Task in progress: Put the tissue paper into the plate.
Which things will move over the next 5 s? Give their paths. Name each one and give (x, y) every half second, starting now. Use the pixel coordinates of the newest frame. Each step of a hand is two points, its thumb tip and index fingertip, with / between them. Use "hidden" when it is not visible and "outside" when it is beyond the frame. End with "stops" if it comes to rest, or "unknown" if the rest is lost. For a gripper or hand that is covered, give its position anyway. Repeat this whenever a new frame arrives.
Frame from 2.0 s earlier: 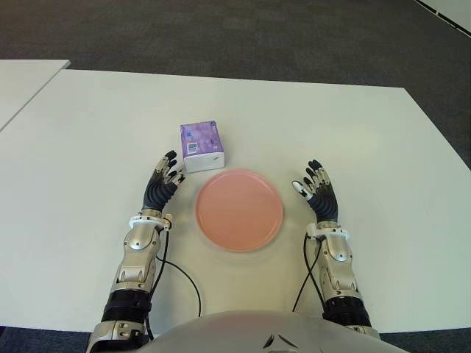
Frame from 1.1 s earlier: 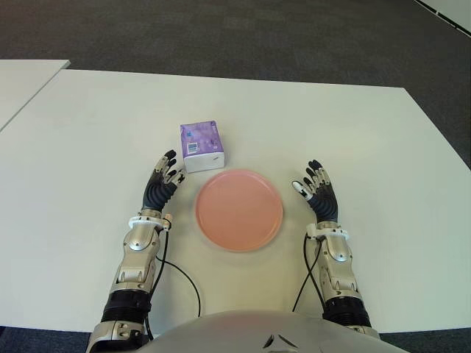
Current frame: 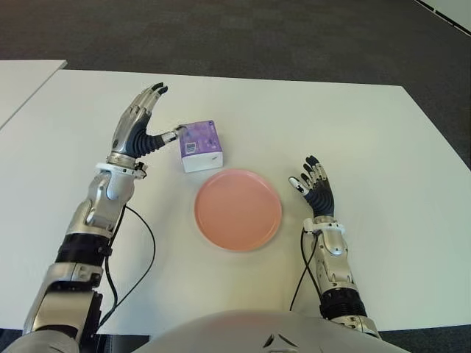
hand on the left: (185, 128)/(166, 88) (199, 141)/(186, 95) (211, 149)/(207, 104) (219, 159)/(223, 117) (218, 164)/(224, 125) (218, 171)/(225, 133) (208, 167)/(215, 129) (205, 159)/(215, 119) (203, 154)/(213, 113) (204, 155)/(213, 113) (205, 160)/(215, 119)

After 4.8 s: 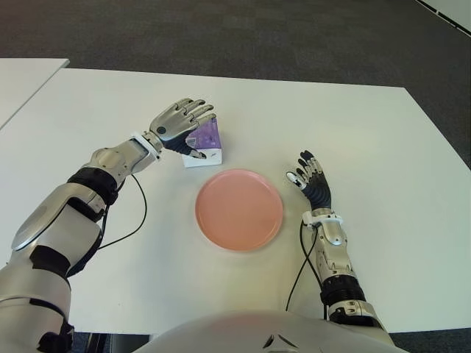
purple tissue pack: (200, 143) (200, 143) (201, 141) (202, 140) (202, 139) (203, 138) (202, 140) (199, 142) (198, 143) (197, 143) (196, 132)
hand on the left: (205, 157)/(216, 115) (205, 163)/(214, 124) (205, 166)/(213, 129) (205, 168)/(212, 134) (206, 168)/(212, 132) (206, 167)/(213, 132) (205, 165)/(213, 134) (205, 162)/(212, 137) (207, 162)/(213, 137) (208, 162)/(213, 137) (208, 150)/(209, 122)

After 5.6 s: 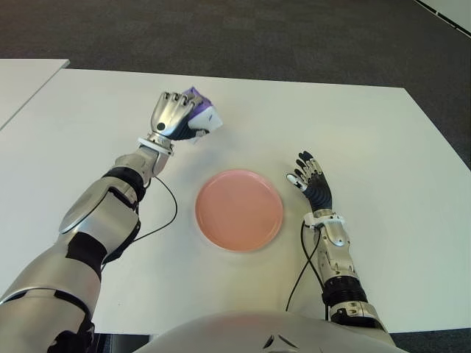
purple tissue pack: (195, 115) (207, 73) (225, 74) (245, 148) (240, 181) (229, 199) (230, 197) (238, 198) (245, 202) (249, 205) (249, 206)
hand on the left: (208, 132)/(202, 100) (222, 99)/(206, 56) (236, 108)/(223, 58) (244, 176)/(252, 132) (237, 205)/(255, 167) (227, 220)/(250, 188) (229, 220)/(250, 191) (234, 224)/(252, 196) (239, 227)/(256, 197) (236, 231)/(266, 184) (234, 217)/(261, 167)

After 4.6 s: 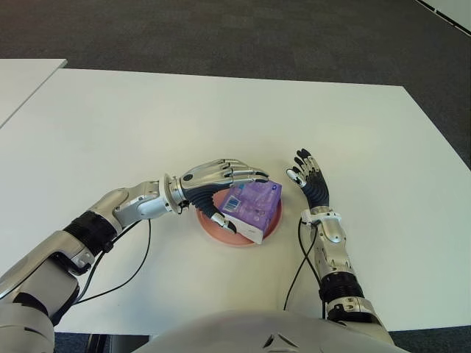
hand on the left: (235, 232)/(268, 180) (234, 214)/(259, 163) (232, 196)/(250, 147) (220, 171)/(229, 129) (195, 136)/(191, 109) (181, 129)/(171, 113) (182, 144)/(170, 130) (186, 157)/(171, 142) (183, 155)/(168, 139) stops

